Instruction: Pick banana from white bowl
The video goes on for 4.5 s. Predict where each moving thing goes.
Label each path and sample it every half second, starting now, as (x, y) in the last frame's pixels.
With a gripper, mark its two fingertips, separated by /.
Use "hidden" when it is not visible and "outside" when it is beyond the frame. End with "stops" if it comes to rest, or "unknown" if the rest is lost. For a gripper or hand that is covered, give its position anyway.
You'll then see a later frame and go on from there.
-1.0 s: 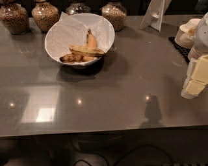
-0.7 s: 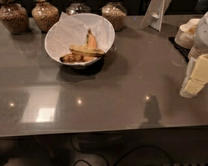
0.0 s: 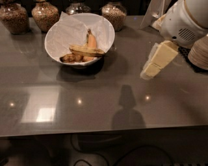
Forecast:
yellow banana with brown streaks: (87, 51) (87, 51) (87, 51) (87, 51) (87, 51) (87, 51) (87, 51) (87, 51) (87, 51) (86, 45)
robot gripper: (147, 78)/(144, 75) (113, 63)/(111, 60) (94, 56)/(92, 53) (84, 58)/(84, 54) (78, 59)/(80, 51) (77, 59)/(80, 49) (78, 60)/(81, 49) (79, 60)/(82, 49) (81, 57)/(83, 50) (80, 52)/(82, 45)

